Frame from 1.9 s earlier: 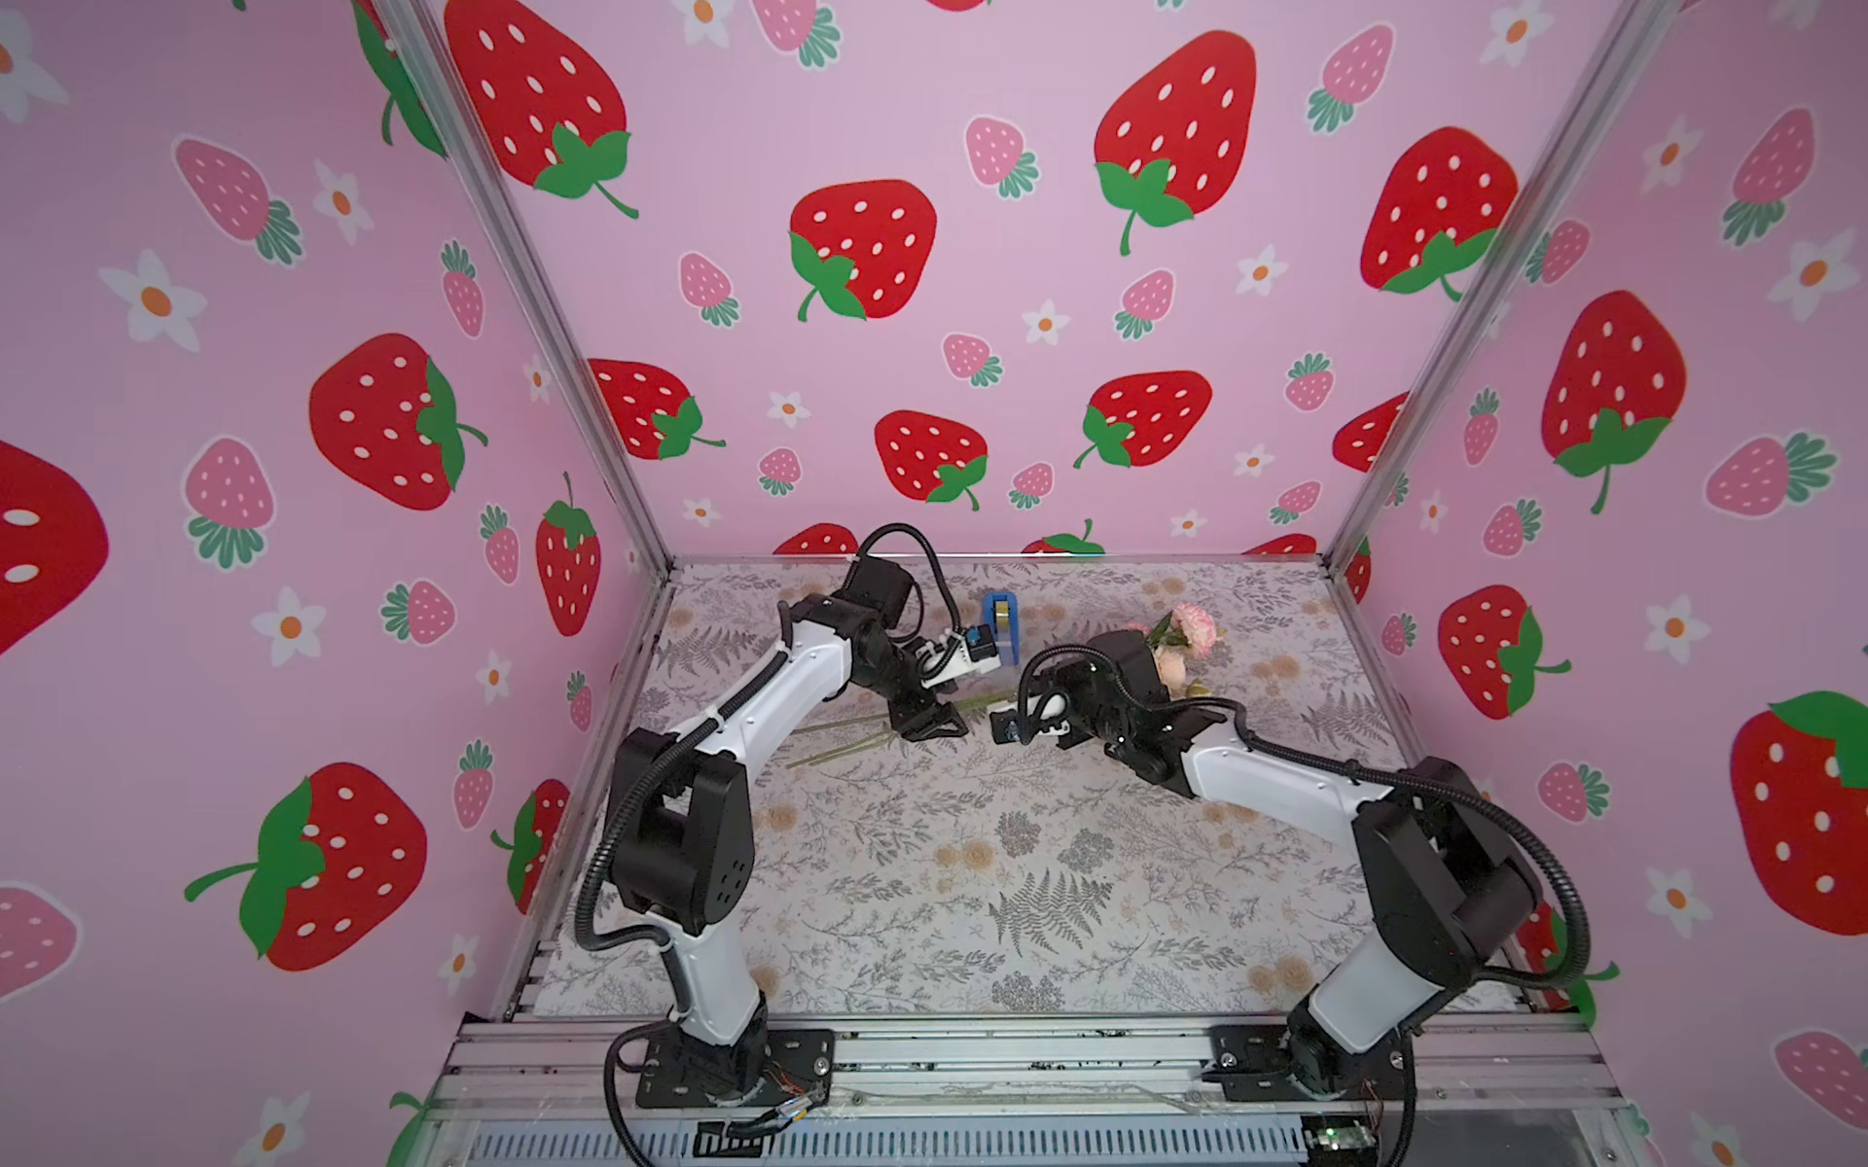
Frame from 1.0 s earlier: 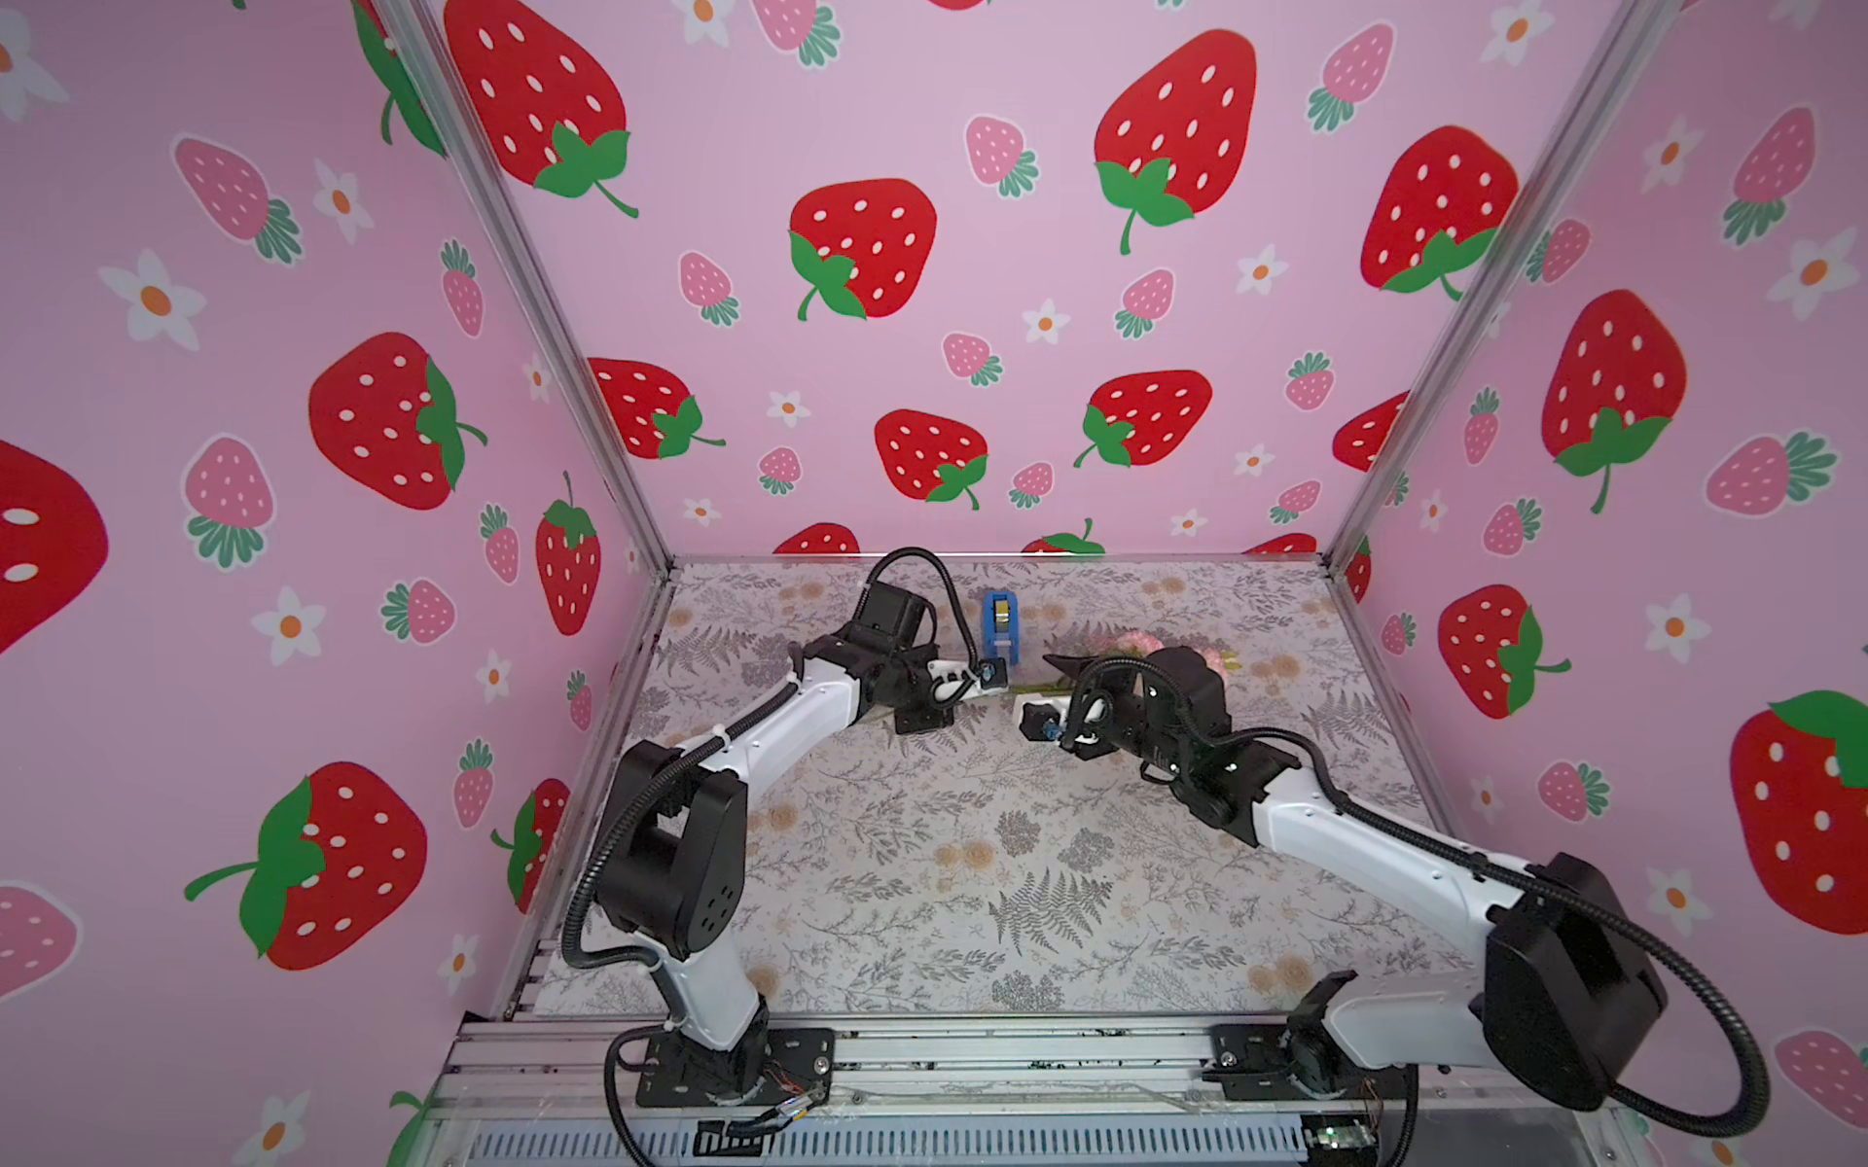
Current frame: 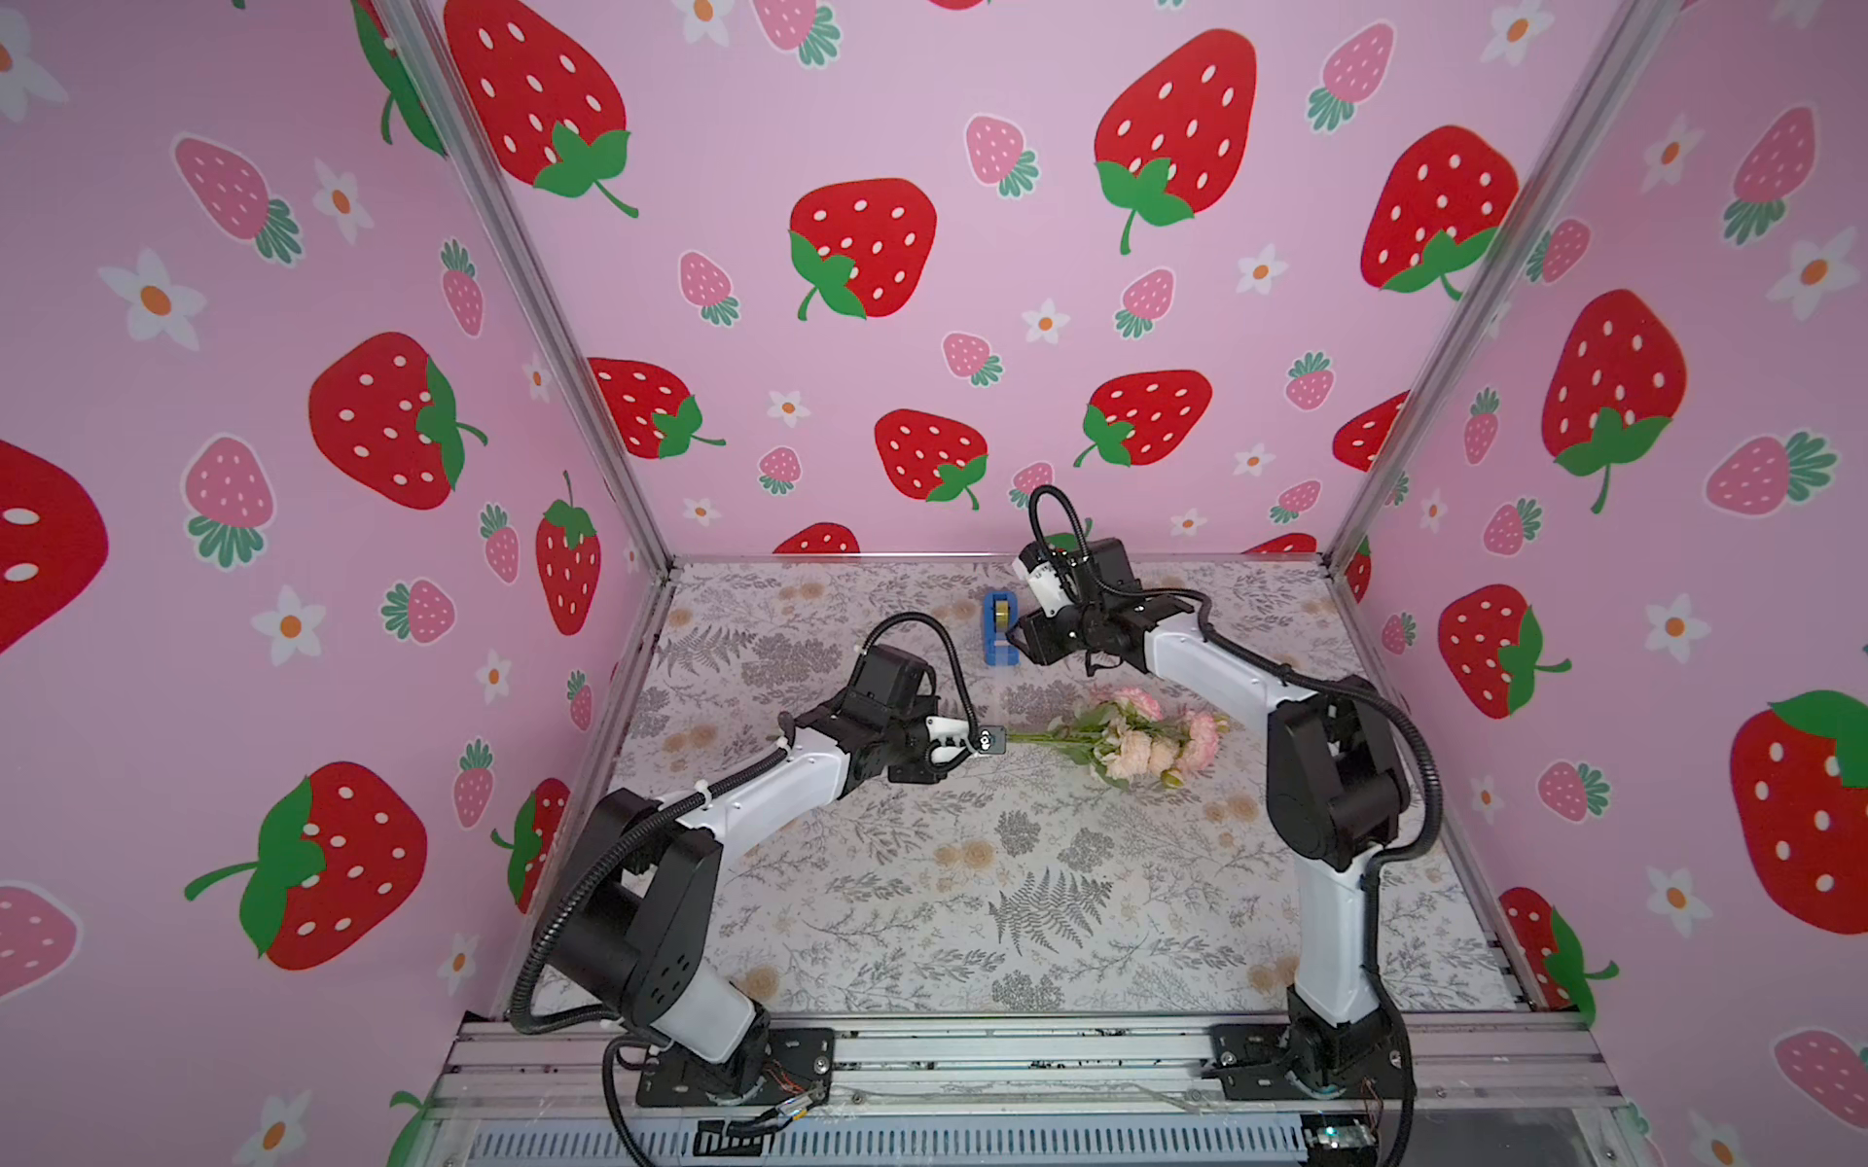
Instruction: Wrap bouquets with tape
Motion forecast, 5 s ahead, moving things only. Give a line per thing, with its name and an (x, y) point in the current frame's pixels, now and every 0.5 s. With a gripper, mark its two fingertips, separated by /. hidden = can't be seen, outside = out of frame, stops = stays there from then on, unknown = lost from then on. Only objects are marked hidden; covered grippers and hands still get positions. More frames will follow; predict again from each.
pink flower bouquet: (1074, 741) (1083, 753) (1083, 753) (1080, 753) (1074, 746) (1074, 743) (1070, 737) (1068, 732) (1073, 729) (1084, 722) (1087, 624)
robot's left gripper: (954, 737)/(954, 741) (959, 755)/(959, 759) (960, 758)/(960, 762) (960, 759)/(960, 763) (958, 752)/(959, 755) (957, 750)/(958, 753) (958, 744)/(958, 748) (955, 734)/(955, 738) (958, 730)/(958, 734) (951, 730)/(951, 734) (943, 670)/(944, 674)
robot's right gripper: (1009, 635)/(1030, 625) (1000, 653)/(1020, 652) (1005, 647)/(1020, 648) (1001, 655)/(1015, 658) (1007, 662)/(1007, 662) (1008, 664)/(1009, 664) (1006, 670)/(1006, 670) (1005, 673)/(1005, 673) (1009, 691)/(1012, 691) (1104, 493)/(1131, 497) (1208, 490)/(1268, 445)

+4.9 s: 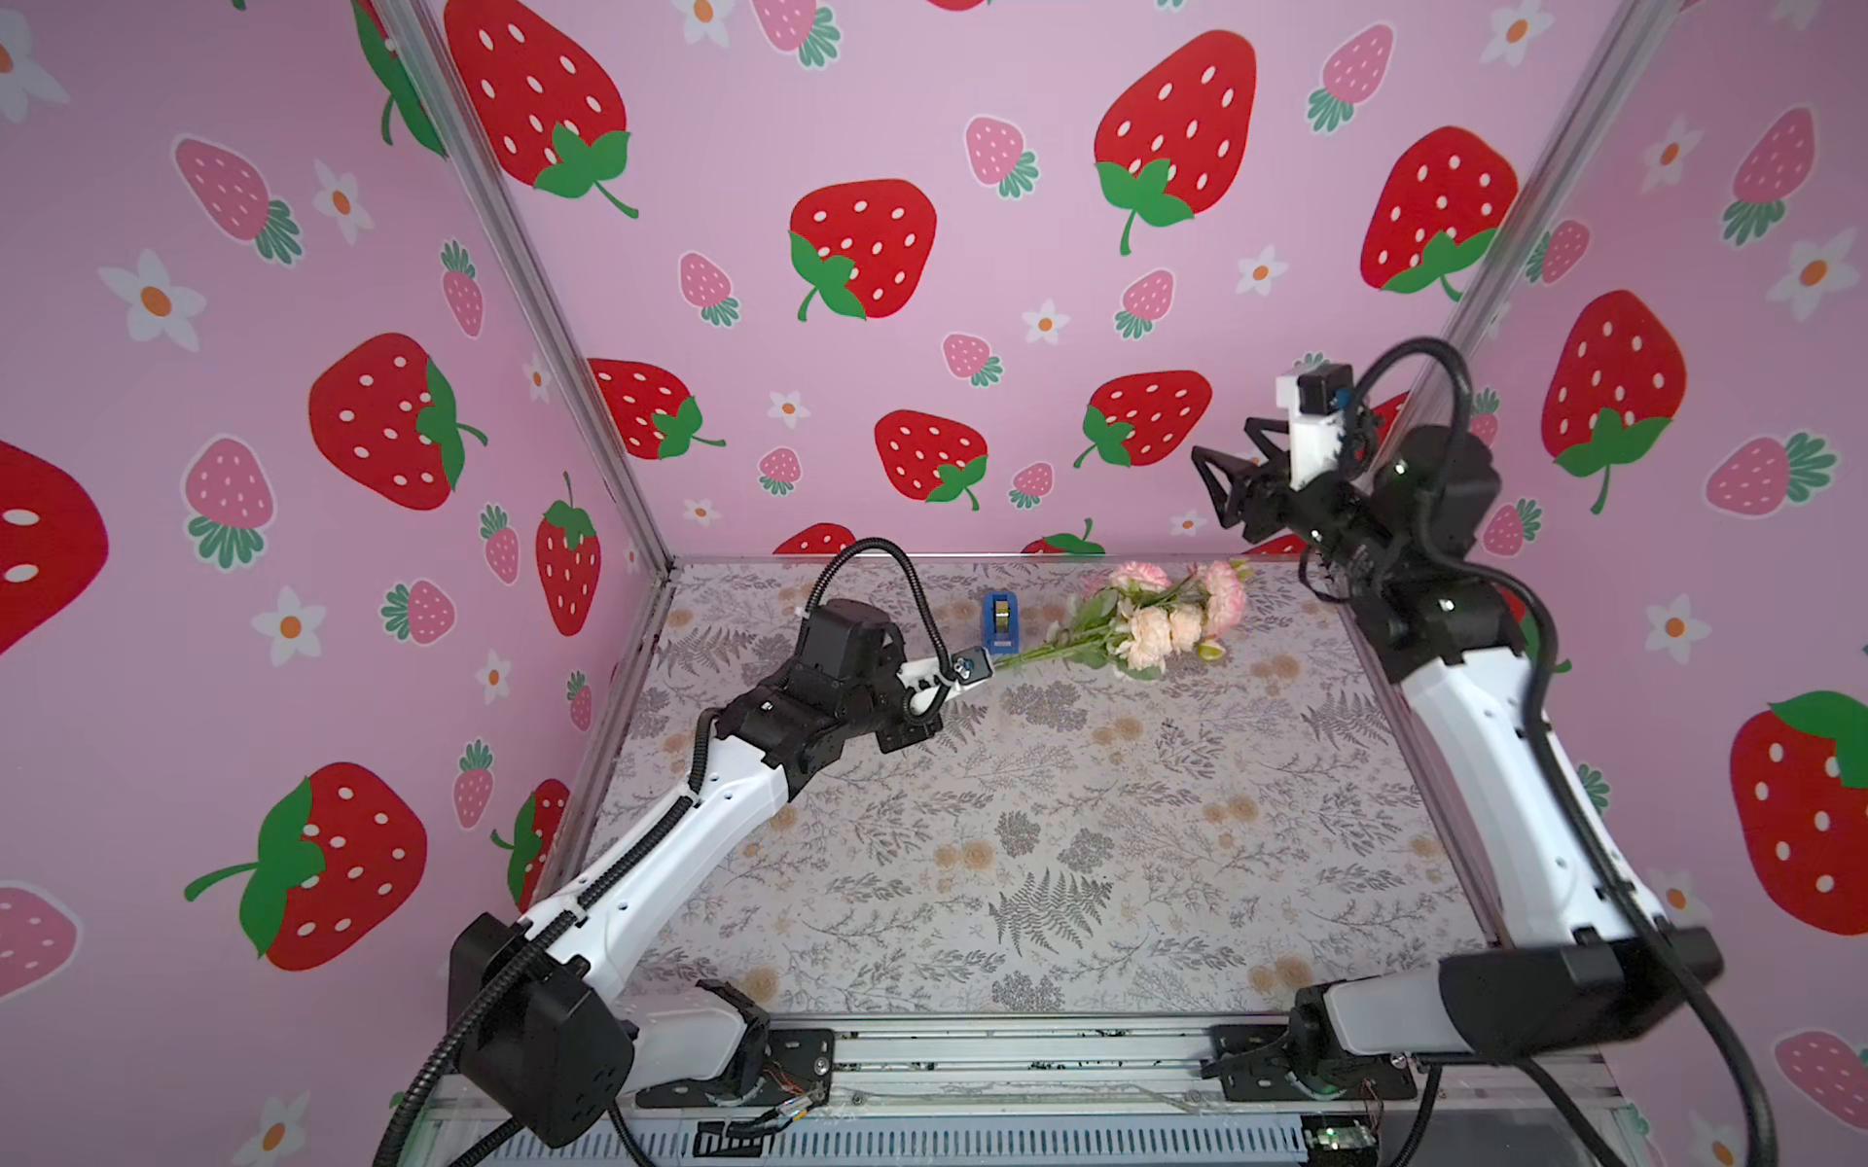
pink flower bouquet: (1089, 639) (1082, 564) (1073, 540) (1071, 543) (1064, 540) (1051, 548) (1051, 568) (1051, 592) (1051, 612) (1069, 665) (1086, 672)
robot's left gripper: (945, 682)/(946, 687) (945, 626)/(947, 631) (939, 628)/(942, 633) (934, 628)/(936, 632) (925, 621)/(928, 625) (916, 610)/(919, 614) (921, 631)/(923, 635) (929, 652)/(930, 656) (938, 649)/(939, 653) (941, 663)/(942, 667) (945, 682)/(946, 687)
robot's right gripper: (1197, 451)/(1248, 425) (1156, 641)/(1187, 571) (1023, 705)/(1045, 652) (999, 697)/(1020, 655) (1011, 688)/(1012, 687) (1012, 704)/(1012, 704) (983, 594)/(983, 593) (954, 553)/(954, 552) (961, 540)/(962, 539) (968, 567)/(987, 549) (1011, 458)/(1053, 429)

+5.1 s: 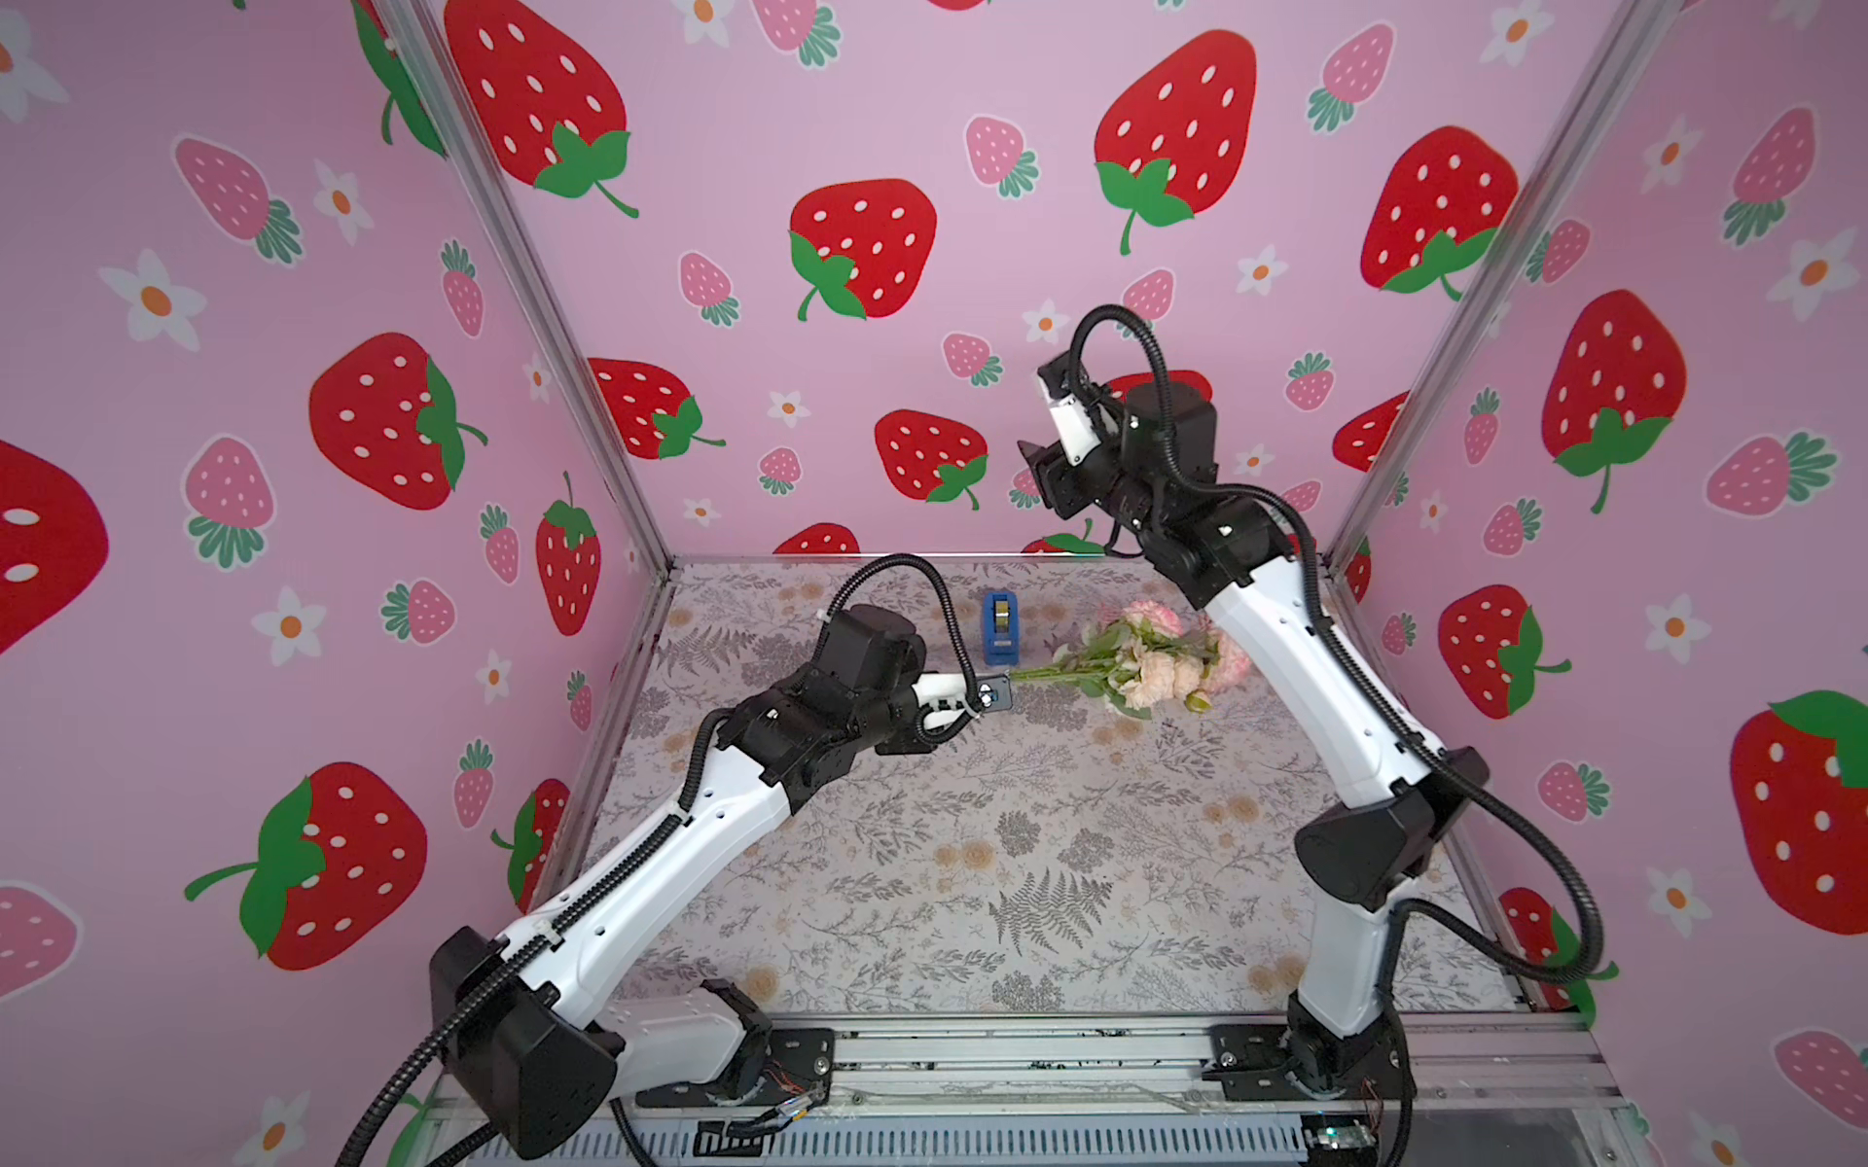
pink flower bouquet: (1089, 671) (1080, 621) (1080, 590) (1085, 583) (1088, 583) (1089, 583) (1092, 610) (1088, 608) (1082, 629) (1078, 651) (1075, 674)
robot's left gripper: (942, 682)/(943, 686) (924, 654)/(926, 658) (933, 637)/(935, 642) (935, 640)/(937, 645) (934, 635)/(936, 640) (935, 632)/(936, 636) (937, 638)/(939, 643) (930, 639)/(931, 643) (928, 658)/(929, 662) (930, 653)/(931, 658) (931, 682)/(931, 687)
robot's right gripper: (1022, 444)/(1067, 414) (1117, 623)/(1164, 559) (1034, 740)/(1059, 693) (993, 690)/(1022, 644) (987, 667)/(1008, 639) (986, 671)/(986, 670) (995, 709)/(995, 708) (978, 638)/(978, 637) (991, 596)/(992, 596) (968, 584)/(969, 583) (983, 520)/(1013, 494)

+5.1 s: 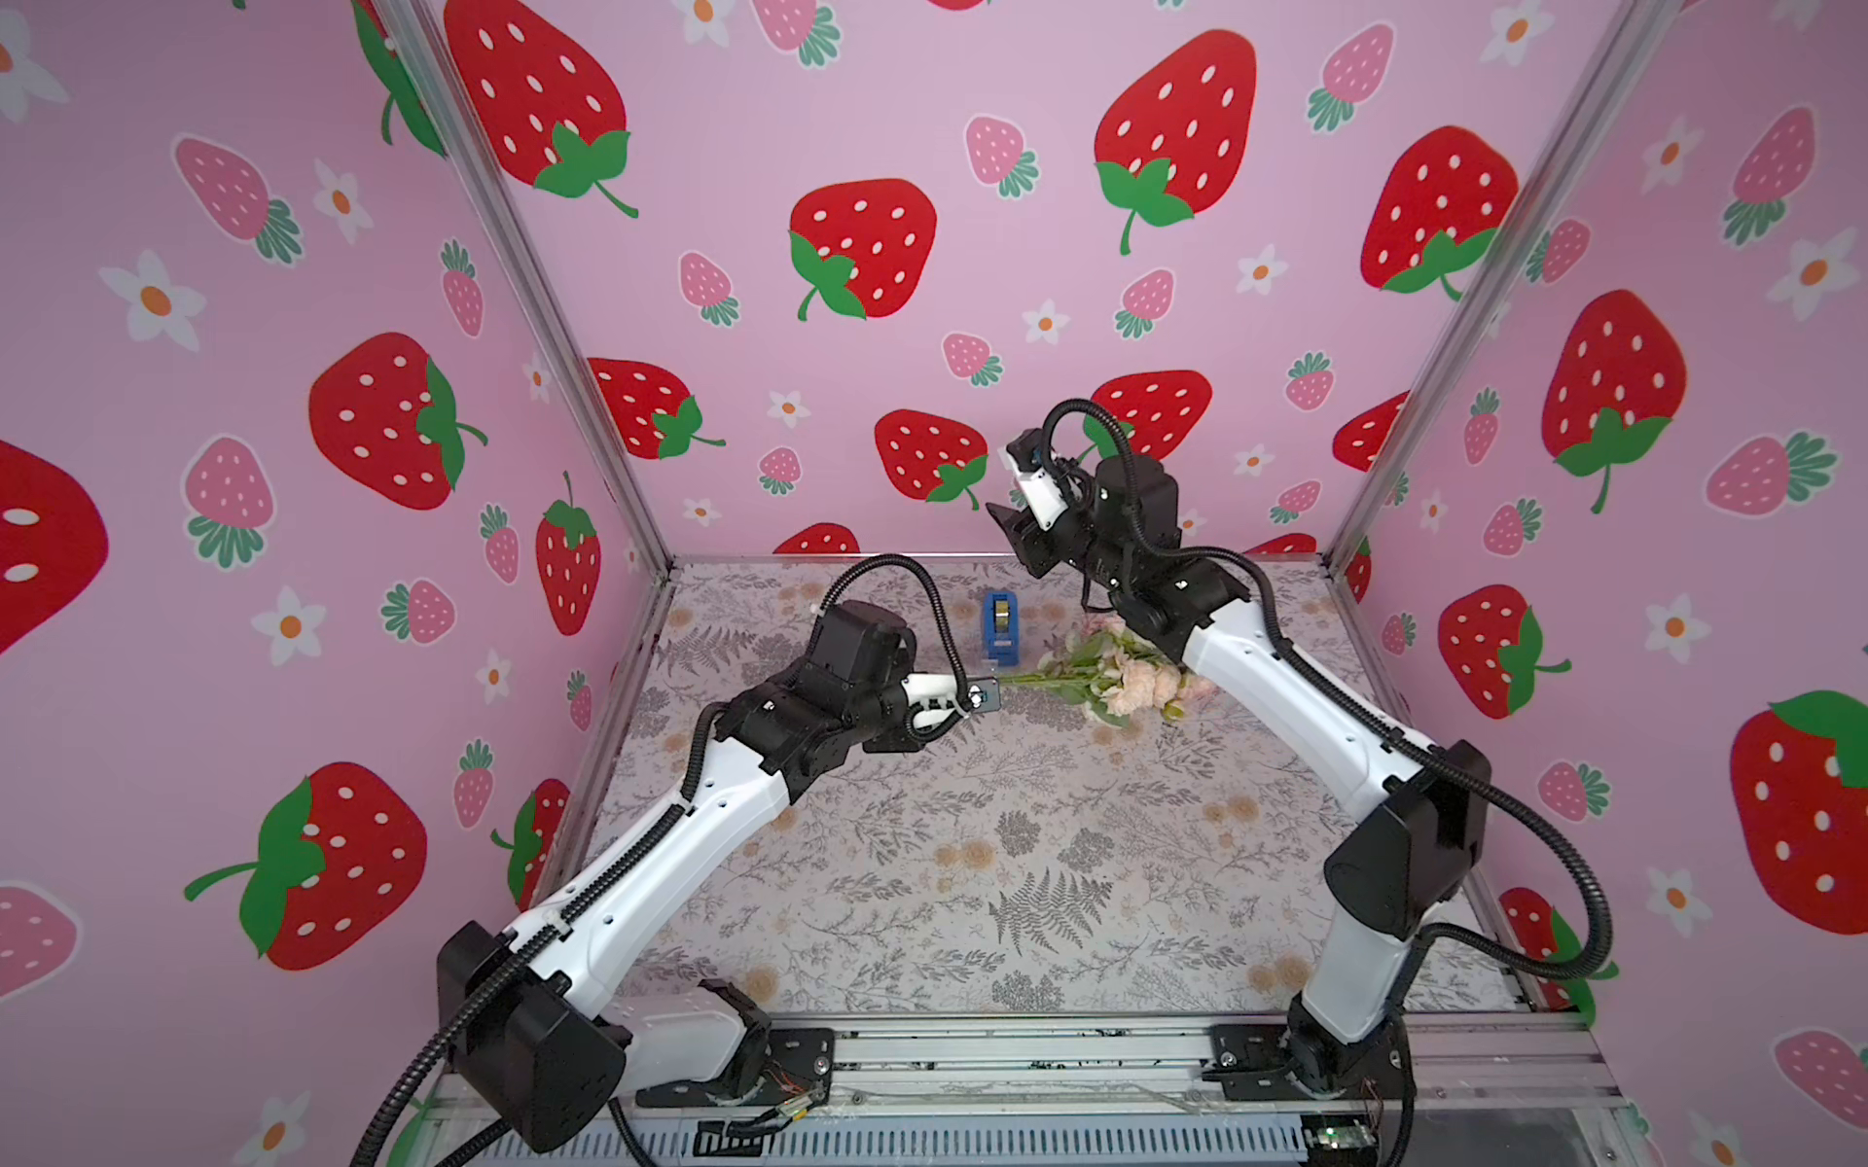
pink flower bouquet: (1074, 677) (1074, 651) (1074, 585) (1077, 552) (1077, 548) (1076, 550) (1072, 556) (1064, 559) (1059, 582) (1056, 612) (1052, 643)
robot's left gripper: (930, 685)/(931, 689) (926, 684)/(927, 688) (935, 647)/(937, 652) (946, 637)/(948, 641) (948, 637)/(950, 641) (946, 635)/(948, 640) (943, 642)/(945, 647) (936, 643)/(938, 647) (925, 649)/(927, 653) (927, 659)/(928, 663) (920, 681)/(922, 686)
robot's right gripper: (987, 507)/(1018, 481) (1047, 535)/(1079, 499) (1043, 704)/(1067, 649) (1008, 663)/(1041, 616) (990, 630)/(1017, 587) (985, 637)/(991, 623) (993, 613)/(994, 612) (1012, 624)/(1012, 623) (993, 656)/(993, 655) (973, 607)/(973, 607) (967, 531)/(985, 512)

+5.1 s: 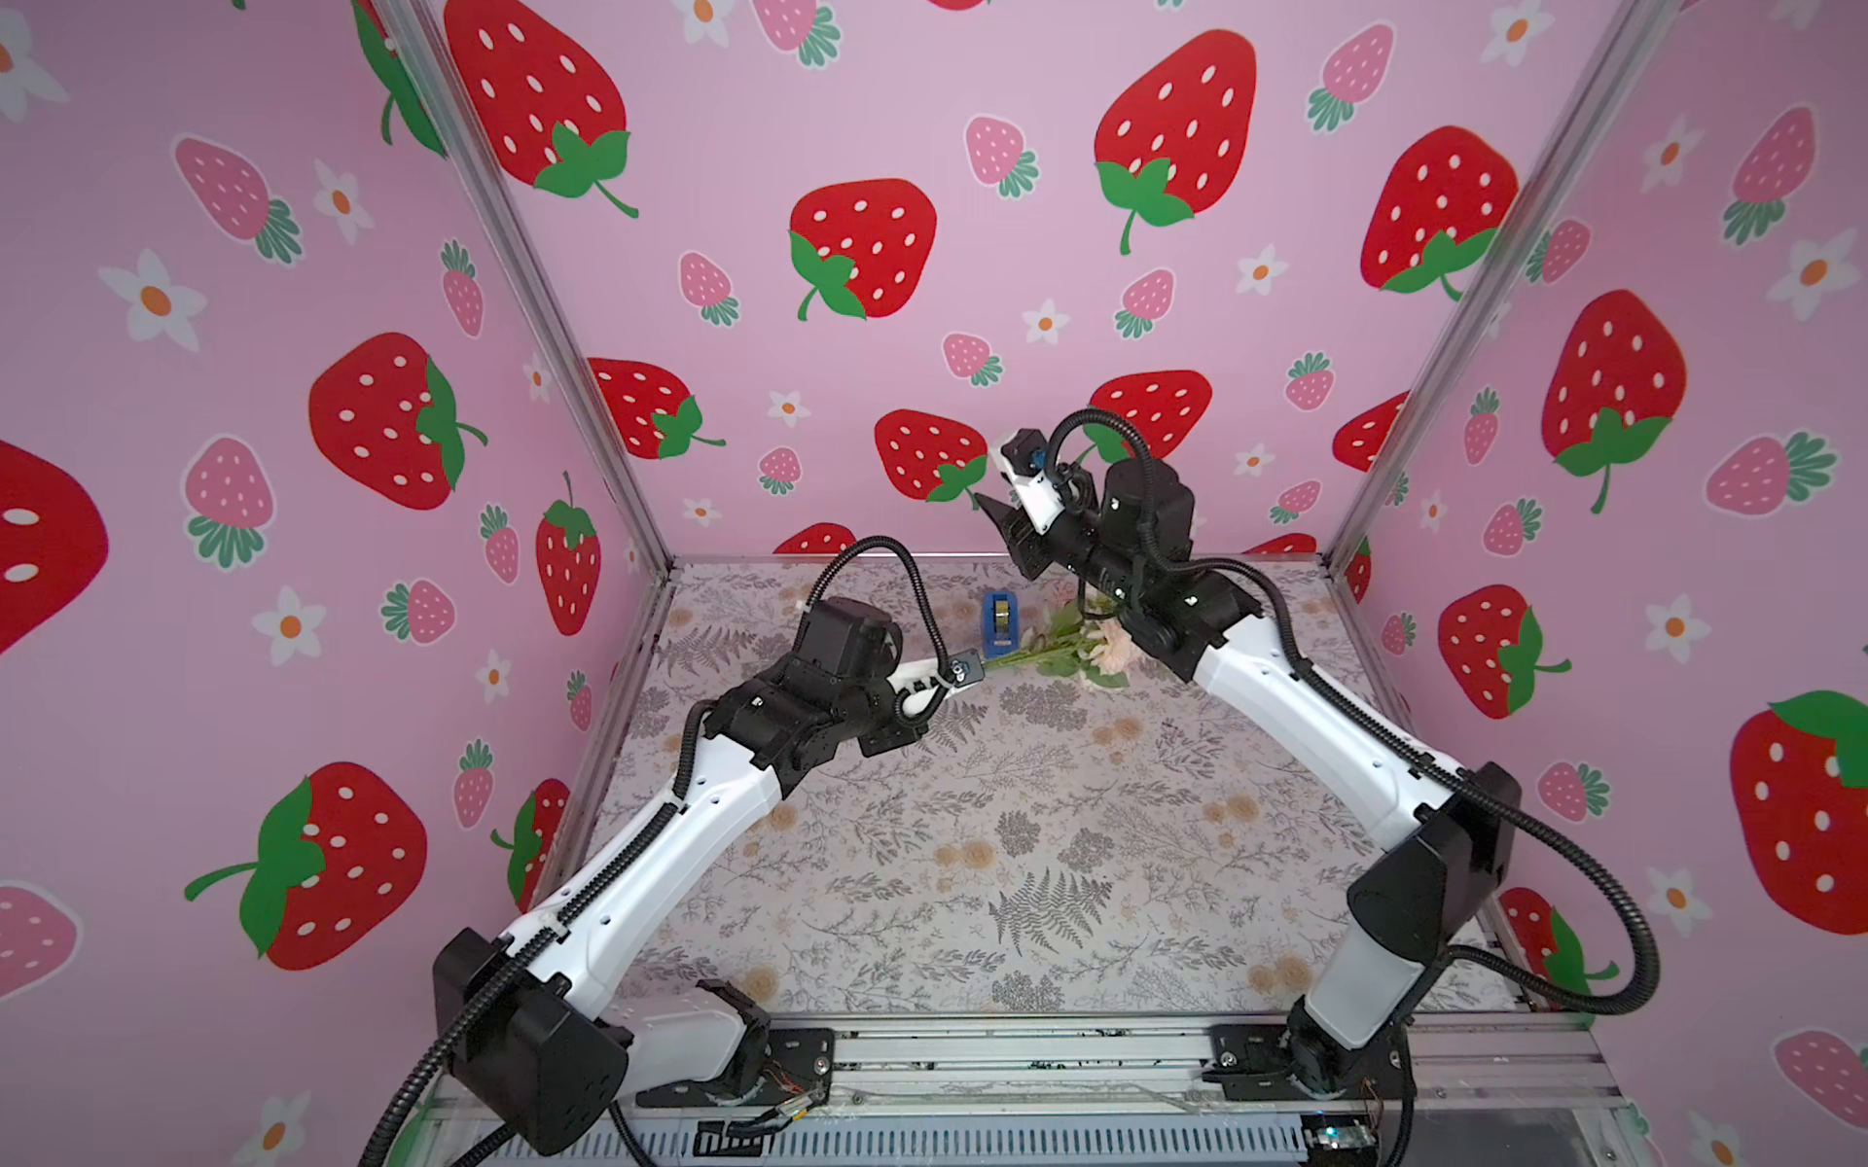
pink flower bouquet: (1051, 651) (1033, 598) (1051, 534) stops
robot's left gripper: (920, 686)/(921, 690) (910, 671)/(912, 675) (941, 632)/(943, 636) (947, 645)/(949, 648) (948, 650)/(951, 654) (949, 645)/(952, 649) (945, 645)/(948, 648) (943, 648)/(946, 652) (944, 647)/(947, 651) (946, 651)/(948, 655) (954, 626)/(956, 630)
robot's right gripper: (978, 496)/(1003, 472) (1034, 579)/(1057, 546) (1023, 683)/(1044, 640) (995, 615)/(1025, 564) (975, 605)/(1001, 553) (971, 598)/(982, 574) (984, 601)/(985, 600) (984, 615)/(984, 614) (979, 588)/(980, 587) (974, 568)/(982, 557) (1020, 535)/(1061, 501)

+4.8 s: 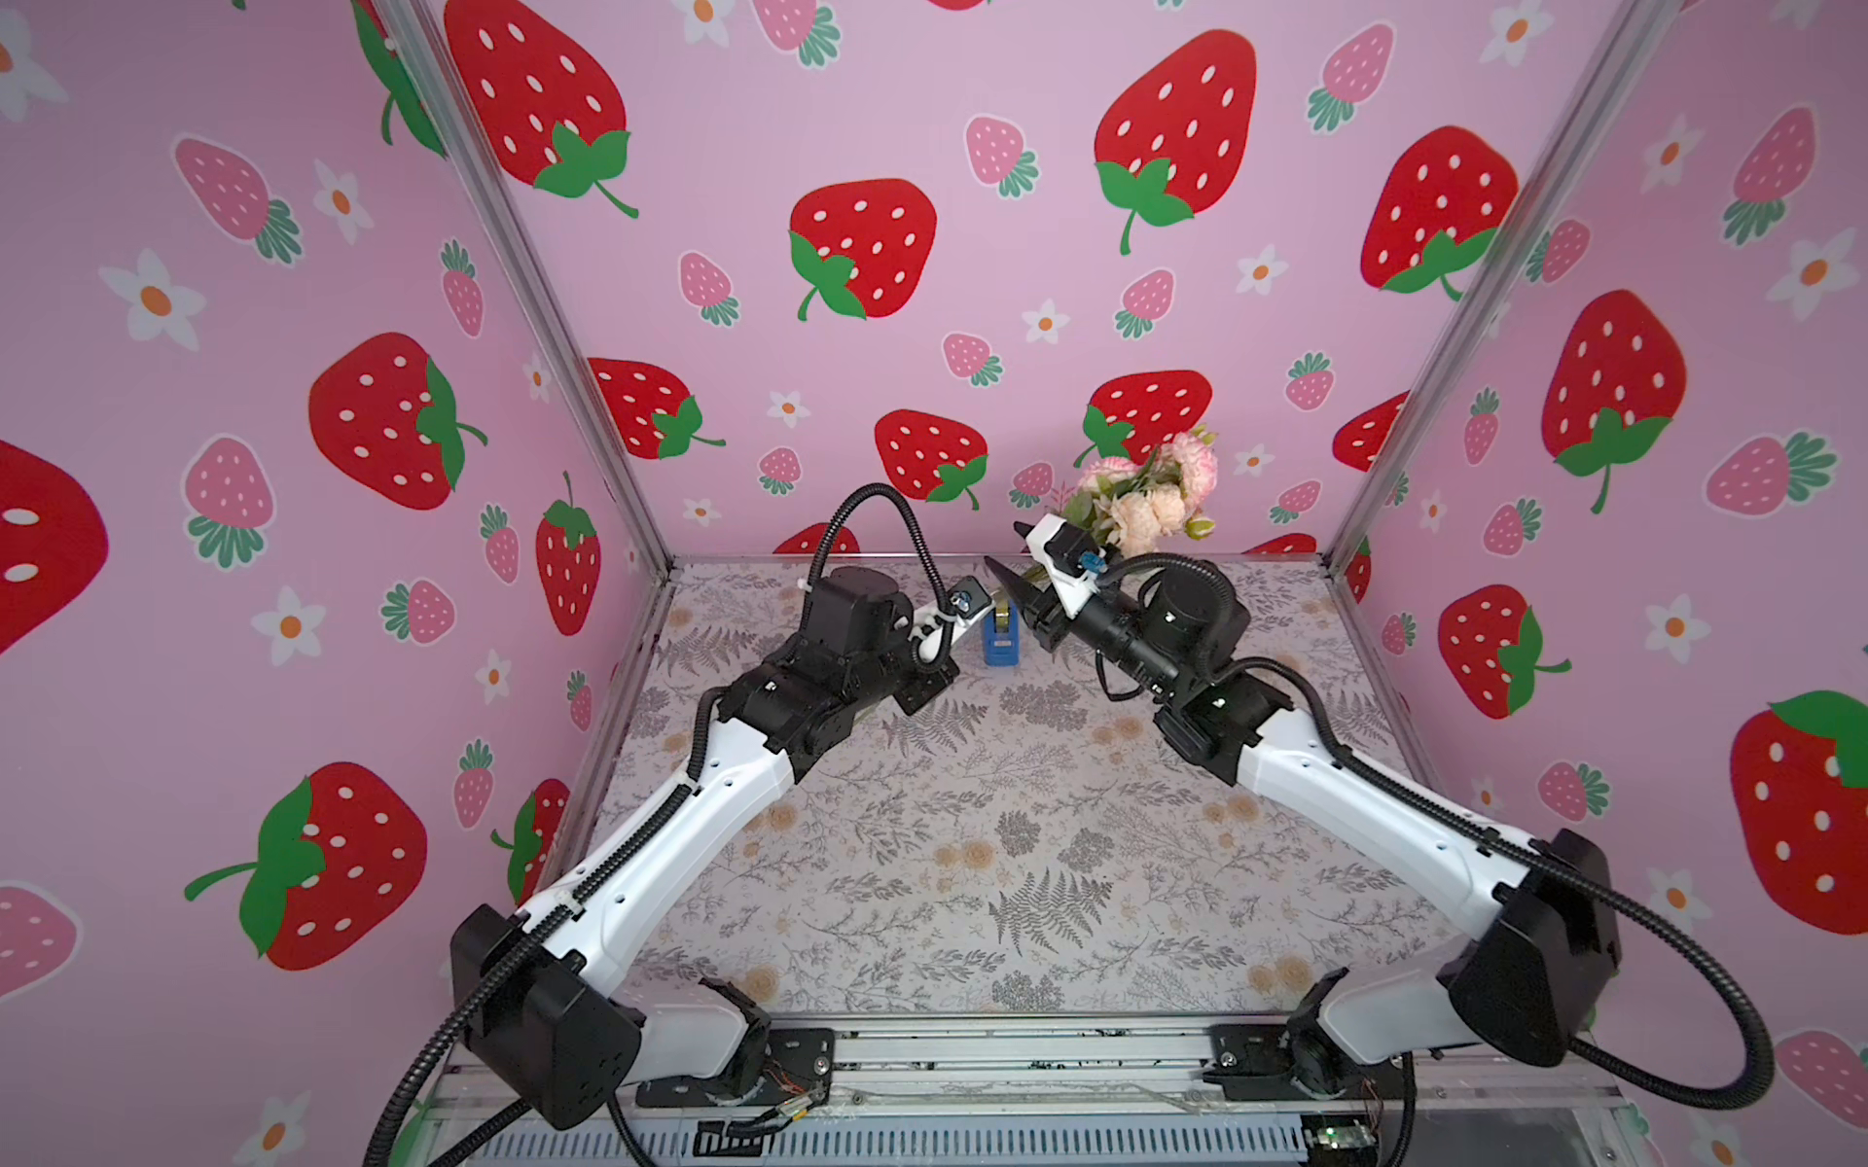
pink flower bouquet: (1054, 548) (1051, 525) (1040, 503) (1028, 494) (1030, 485) (1036, 489) (1048, 497) (1161, 509) (1160, 677) (1165, 715) (1170, 715)
robot's left gripper: (951, 633)/(953, 636) (958, 618)/(961, 621) (954, 596)/(957, 599) (947, 589)/(951, 592) (945, 578)/(949, 581) (951, 590)/(955, 593) (932, 576)/(976, 613) (858, 584)/(938, 620) (766, 701)/(843, 690) (742, 737)/(819, 717) (712, 732)/(788, 711)
robot's right gripper: (988, 557)/(1017, 526) (1059, 529)/(1107, 512) (1009, 533)/(1036, 537) (989, 524)/(1014, 537) (982, 532)/(1008, 549) (982, 527)/(996, 539) (982, 530)/(986, 533) (1130, 554)/(1136, 556) (1146, 705)/(1152, 706) (1150, 733)/(1161, 735) (1156, 684)/(1201, 689)

